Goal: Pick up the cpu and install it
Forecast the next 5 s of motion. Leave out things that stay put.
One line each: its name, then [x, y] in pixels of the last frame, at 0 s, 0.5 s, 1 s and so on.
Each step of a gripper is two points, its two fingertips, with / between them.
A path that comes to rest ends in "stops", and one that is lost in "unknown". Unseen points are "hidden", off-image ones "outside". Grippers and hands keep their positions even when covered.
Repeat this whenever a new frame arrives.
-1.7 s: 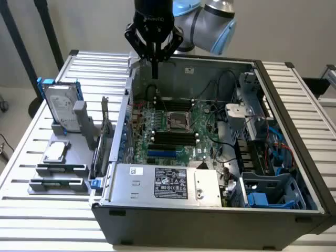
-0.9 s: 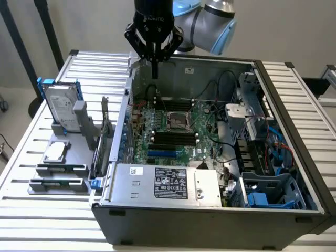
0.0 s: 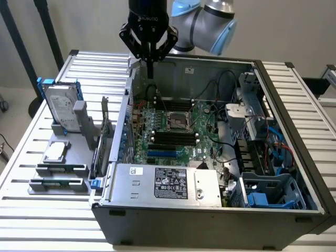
black robot gripper: [149, 79]/[152, 79] [140, 79]/[143, 79] [131, 80]/[134, 80] [122, 80]/[125, 80] [113, 81]/[116, 81] [104, 82]/[107, 82] [96, 83]/[99, 83] [87, 85]/[90, 85] [78, 86]/[81, 86] [69, 87]/[72, 87] [61, 89]/[64, 89]

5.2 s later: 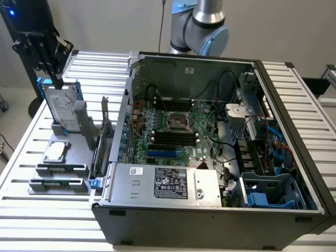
black robot gripper: [57, 89]/[60, 89] [48, 90]/[52, 90] [41, 91]/[45, 91] [39, 92]/[42, 92] [37, 92]/[40, 92] [37, 92]/[40, 92] [35, 92]/[42, 92] [31, 92]/[46, 93] [28, 93]/[48, 94] [30, 97]/[49, 99] [31, 102]/[50, 103]

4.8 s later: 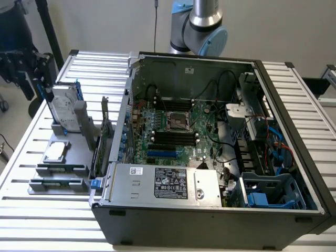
black robot gripper: [30, 100]/[50, 101] [31, 104]/[51, 106] [32, 109]/[52, 110] [33, 114]/[53, 115] [34, 118]/[54, 119] [35, 122]/[55, 123] [36, 125]/[55, 126] [37, 129]/[56, 130] [37, 133]/[57, 134] [38, 135]/[58, 136] [39, 138]/[59, 138]

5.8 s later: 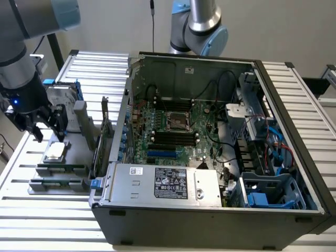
black robot gripper: [40, 142]/[61, 142] [42, 144]/[62, 144] [43, 147]/[63, 147] [45, 150]/[65, 150] [45, 151]/[65, 151] [45, 152]/[65, 152] stops

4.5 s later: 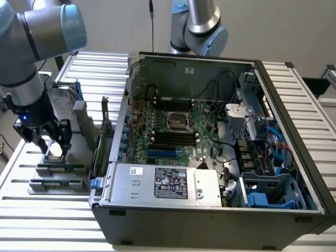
silver square CPU: [56, 150] [56, 150] [56, 150] [56, 150] [56, 150] [55, 149] [53, 144] [50, 138] [47, 131] [46, 124] [46, 117]
black robot gripper: [45, 153]/[65, 154] [46, 154]/[64, 154] [47, 154]/[64, 154] [48, 154]/[64, 155] [49, 155]/[64, 155] [48, 153]/[63, 153] [46, 149]/[61, 149] [43, 143]/[58, 143] [40, 136]/[56, 136] [38, 129]/[55, 129] [38, 122]/[56, 122]

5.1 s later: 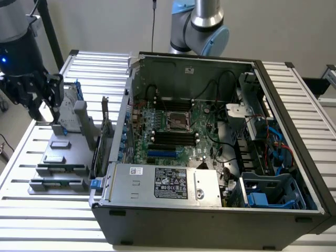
silver square CPU: [46, 115] [50, 108] [54, 100] [58, 92] [65, 87] [74, 84] [84, 83] [94, 83] [103, 82] [113, 82] [124, 81]
black robot gripper: [38, 120]/[56, 120] [41, 112]/[60, 112] [44, 104]/[65, 104] [48, 96]/[69, 96] [55, 91]/[77, 92] [64, 88]/[86, 89] [74, 87]/[95, 88] [84, 87]/[105, 88] [93, 86]/[114, 87] [103, 86]/[124, 87] [114, 86]/[135, 87]

